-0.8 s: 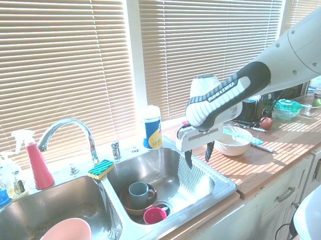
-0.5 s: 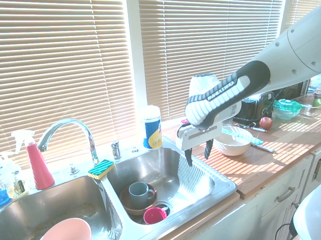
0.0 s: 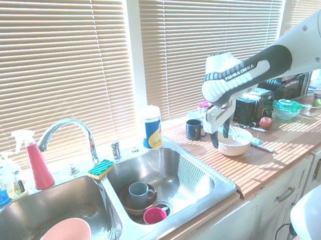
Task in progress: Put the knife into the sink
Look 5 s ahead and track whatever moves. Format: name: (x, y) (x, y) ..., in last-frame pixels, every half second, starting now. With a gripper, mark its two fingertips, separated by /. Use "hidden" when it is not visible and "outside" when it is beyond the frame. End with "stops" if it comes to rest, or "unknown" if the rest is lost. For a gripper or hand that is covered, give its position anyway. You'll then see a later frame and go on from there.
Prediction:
light blue knife: (237, 134) (237, 134) (237, 134) (237, 134) (233, 133) (221, 127) (209, 121) (189, 138) (172, 165) (172, 178) (172, 191)
robot gripper: (216, 149)/(226, 138) (237, 143)/(247, 133) (236, 142)/(247, 134) (235, 141)/(245, 134) (233, 140)/(241, 133) (222, 134)/(229, 128) (211, 128)/(217, 122) (191, 145)/(197, 139) (174, 172)/(179, 166) (174, 186)/(179, 179) (174, 199)/(179, 192)

